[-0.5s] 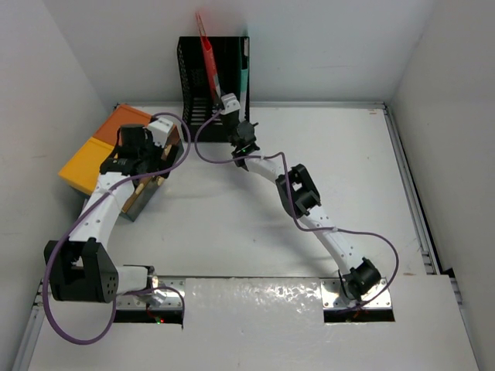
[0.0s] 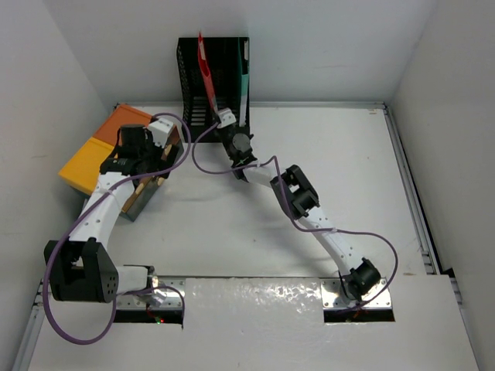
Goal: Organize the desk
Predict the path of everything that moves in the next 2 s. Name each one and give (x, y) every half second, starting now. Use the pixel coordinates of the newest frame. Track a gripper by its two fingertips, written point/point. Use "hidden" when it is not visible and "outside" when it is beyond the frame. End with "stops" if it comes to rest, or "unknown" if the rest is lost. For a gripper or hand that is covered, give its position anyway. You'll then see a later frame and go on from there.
red folder: (207, 75) (214, 82) (223, 85) stops
robot's left gripper: (140, 153)/(168, 166) (141, 154)/(169, 166) (131, 151)/(160, 163) (119, 171)/(150, 182) (129, 186)/(158, 199)
robot's right gripper: (213, 109)/(215, 108) (214, 120)/(224, 116) (220, 139)/(244, 126) (295, 173)/(323, 169) (340, 199)/(368, 210)

